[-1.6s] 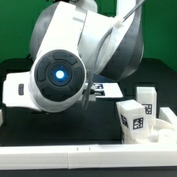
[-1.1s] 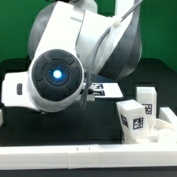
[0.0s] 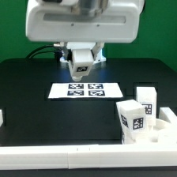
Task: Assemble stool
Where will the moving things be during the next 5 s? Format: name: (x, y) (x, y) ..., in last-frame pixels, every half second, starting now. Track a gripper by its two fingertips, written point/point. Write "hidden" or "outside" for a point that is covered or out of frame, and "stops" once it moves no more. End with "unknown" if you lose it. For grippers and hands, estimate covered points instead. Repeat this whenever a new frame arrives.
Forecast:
white stool leg: (80, 64) (107, 60) (133, 57) (148, 68) (160, 82) (169, 93) (170, 98) (172, 105) (173, 112) (172, 115) (171, 118)
gripper: (70, 61)/(87, 60) (77, 60)/(94, 60) (130, 47)/(149, 48) (148, 59)/(169, 59) (150, 66)/(171, 66) (160, 85)/outside (162, 99)/outside (167, 102)/outside (166, 103)/outside (163, 105)/outside (164, 110)/outside

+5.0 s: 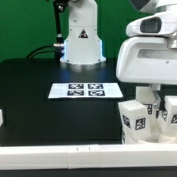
white stool leg: (171, 118) (170, 118) (170, 117) (168, 117) (167, 117) (165, 116) (164, 115) (160, 114) stops
round white stool seat with two legs: (147, 125) (147, 125) (147, 125) (147, 125) (147, 125) (147, 125) (146, 124) (145, 122) stops
gripper: (164, 110)/outside (158, 110)/outside (163, 104)/outside (162, 111)/outside (165, 112)/outside (159, 113)/(175, 118) (163, 113)/(169, 119) (163, 112)/(167, 121) (165, 99)/outside (159, 93)/outside (152, 78)/outside

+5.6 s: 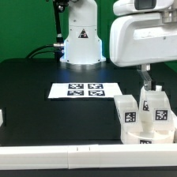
white stool leg: (160, 114) (160, 114) (160, 114) (158, 113) (155, 112) (155, 115) (155, 115) (158, 116) (160, 118) (163, 120) (167, 121)
gripper: (154, 90)/outside (159, 94)/(175, 87) (157, 102)/(167, 93) (154, 113)/(167, 104) (154, 110)/(168, 108) (146, 110)/(167, 111) (146, 109)/(165, 113) (150, 110)/(162, 115) (158, 112)/(156, 117) (167, 112)/(158, 117) (174, 109)/(165, 116)

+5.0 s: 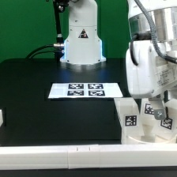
gripper: (174, 109)/(165, 116) (169, 101)/outside (162, 97)/outside (160, 96)/outside (157, 96)/outside (148, 109)/outside (162, 113)/outside (165, 112)/outside (158, 110)/outside (156, 108)/(175, 113) (158, 106)/(166, 113)

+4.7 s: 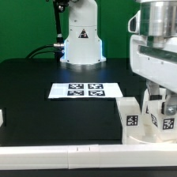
white stool leg: (163, 121) (163, 121) (162, 120) (161, 119) (160, 119) stops
round white stool seat with two legs: (148, 124) (148, 124) (148, 123) (147, 124) (146, 124) (146, 124) (146, 124) (146, 124) (146, 124) (145, 123) (144, 123)
gripper: (157, 107)/(170, 113) (159, 106)/(164, 112) (165, 105)/(161, 110) (166, 98)/(165, 106) (161, 89)/outside (158, 92)/outside (152, 93)/outside (155, 97)/outside (147, 105)/(174, 100) (147, 114)/(175, 109) (152, 114)/(170, 112)

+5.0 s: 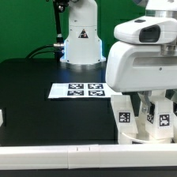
white stool leg: (160, 119) (159, 120) (158, 120) (160, 120) (168, 121) (170, 120) stops
gripper: (152, 114)/(170, 112) (151, 112)/(172, 114) (152, 112)/(168, 117) (166, 111)/(169, 118) (174, 111)/(170, 117) outside/(175, 116) outside (172, 94)/outside (168, 96)/outside (165, 98)/outside (167, 101)/outside

